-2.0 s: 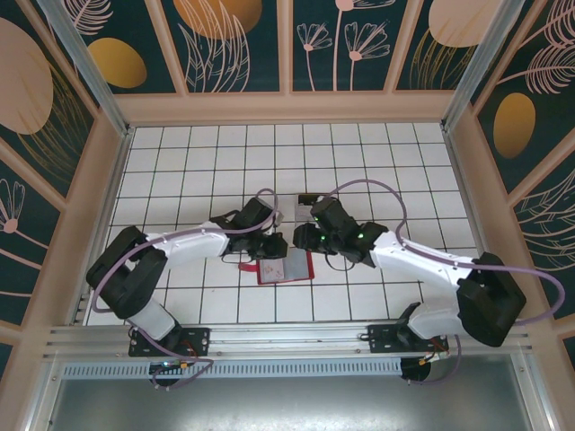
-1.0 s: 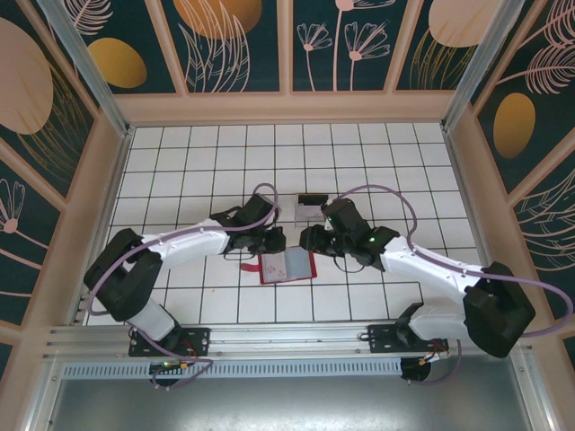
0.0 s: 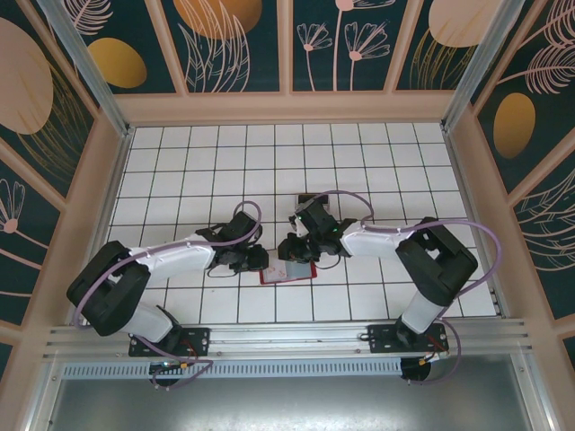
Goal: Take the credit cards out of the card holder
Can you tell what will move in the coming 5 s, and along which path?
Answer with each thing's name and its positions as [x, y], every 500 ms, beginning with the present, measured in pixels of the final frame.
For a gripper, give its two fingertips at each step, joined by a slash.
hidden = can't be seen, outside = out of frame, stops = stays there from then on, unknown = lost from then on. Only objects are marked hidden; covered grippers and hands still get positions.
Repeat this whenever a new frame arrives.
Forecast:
robot's right gripper: [279, 257]/[284, 258] [280, 256]/[284, 257] [284, 258]/[287, 259] [286, 261]/[289, 262] [286, 262]/[288, 262] [285, 262]/[287, 263] [285, 261]/[287, 262] [286, 263]/[290, 264] [290, 264]/[292, 265] [288, 264]/[291, 265] [285, 262]/[288, 264]

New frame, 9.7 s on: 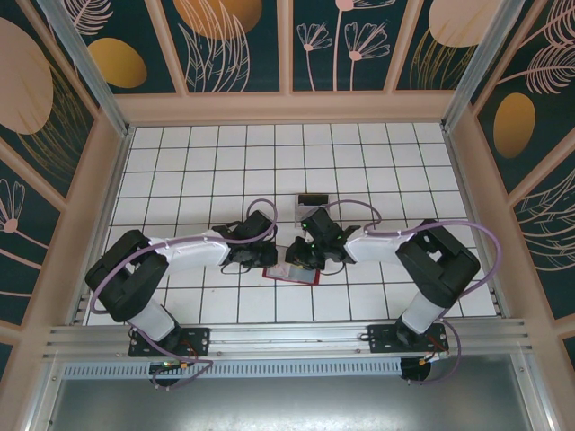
first white patterned card: [281, 263] [282, 263] [283, 263] [285, 264] [289, 264] [298, 258] [308, 251] [310, 235] [311, 218] [312, 208] [312, 208]
robot's left gripper: [270, 260]/[274, 260] [272, 261]/[275, 260] [273, 261]/[276, 261] [275, 264]/[278, 264] [274, 265]/[277, 264] [272, 264]/[275, 264] [269, 265]/[272, 265] [265, 261]/[271, 260] [263, 251]/[269, 249] stops
robot's right gripper: [288, 261]/[293, 262] [292, 261]/[296, 263] [291, 261]/[295, 263] [292, 263]/[296, 264] [295, 263]/[295, 264] [300, 261]/[300, 261] [313, 249]/[313, 249] [313, 212]/[313, 212] [311, 202]/[311, 202] [316, 209]/[316, 209] [314, 207]/[314, 207]

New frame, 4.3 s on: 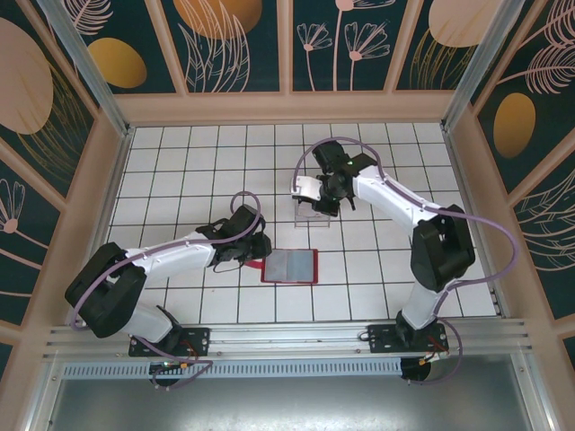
robot's left gripper: [261, 249]/[267, 248] [260, 248]/[266, 247] [260, 248]/[266, 247] [259, 248]/[265, 247] [259, 248]/[265, 247] [258, 249]/[264, 247] [251, 245]/[258, 244] [234, 235]/[240, 233] stops
robot's right gripper: [316, 205]/[316, 205] [315, 208]/[315, 208] [313, 204]/[313, 203] [312, 201]/[312, 201] [311, 209]/[311, 208] [311, 208]/[311, 202] [302, 190]/[306, 182] [285, 225]/[289, 223] [268, 262]/[279, 260] [271, 263]/[281, 261] [272, 258]/[273, 258]

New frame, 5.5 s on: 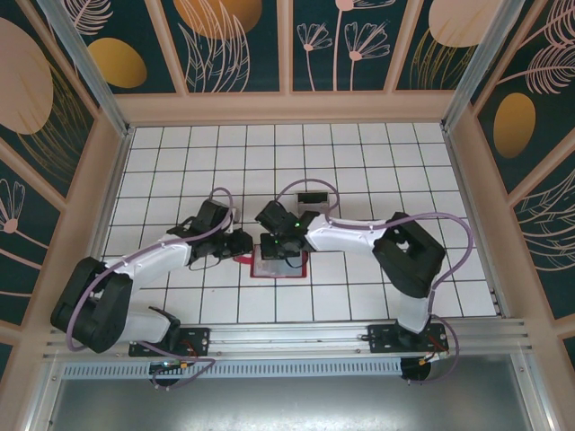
robot's left gripper: [247, 247]/[252, 246] [257, 261]/[260, 260] [263, 257]/[267, 256] [282, 260]/[285, 260] [287, 260]/[291, 260] [274, 240]/[277, 240] [254, 257]/[256, 256] stops
robot's right gripper: [269, 253]/[270, 253] [270, 255]/[271, 255] [272, 248]/[281, 249] [295, 232]/[306, 234] [297, 236]/[308, 239] [289, 244]/[299, 246] [275, 255]/[281, 256] [272, 256]/[275, 257] [273, 256]/[277, 257] stops

